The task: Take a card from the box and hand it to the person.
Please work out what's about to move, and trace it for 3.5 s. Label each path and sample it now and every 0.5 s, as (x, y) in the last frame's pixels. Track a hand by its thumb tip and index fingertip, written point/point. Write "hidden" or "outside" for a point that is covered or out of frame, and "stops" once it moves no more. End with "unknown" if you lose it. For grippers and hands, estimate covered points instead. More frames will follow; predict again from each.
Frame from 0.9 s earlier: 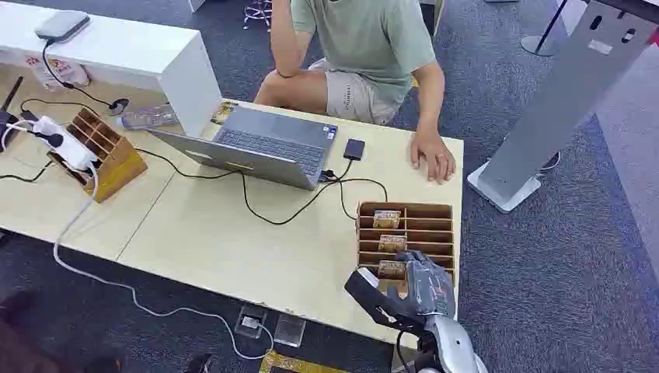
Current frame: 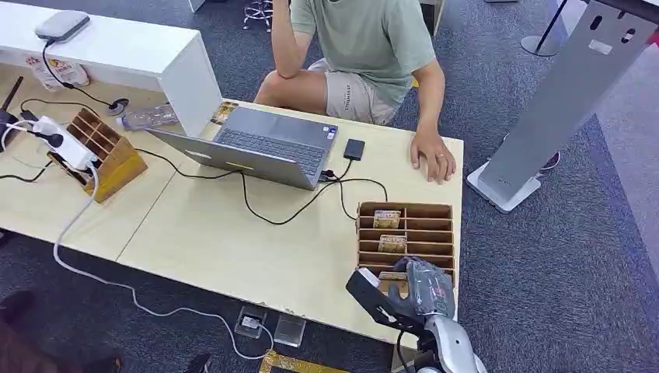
brown printed card: (393, 279) (393, 280) (394, 279) (409, 247) (408, 194) (404, 159) (372, 122) (323, 81)
robot hand: (392, 285)/(394, 267) (395, 282)/(395, 273) (396, 281)/(396, 272) (412, 250)/(413, 243) (411, 198)/(411, 190) (407, 163)/(405, 152) (404, 157)/(411, 129) (397, 163)/(418, 111)
human hand on the left: outside outside (310, 79)/(307, 89) (319, 82)/(314, 92) (321, 87)/(314, 97) (320, 90)/(312, 99) (321, 84)/(315, 94) (322, 76)/(317, 86)
human hand on the right: (416, 168)/(429, 180) (416, 168)/(429, 180) (416, 168)/(429, 180) (405, 134)/(417, 144) (397, 145)/(408, 152) (395, 154)/(405, 160) (367, 119)/(371, 129) (322, 80)/(320, 93)

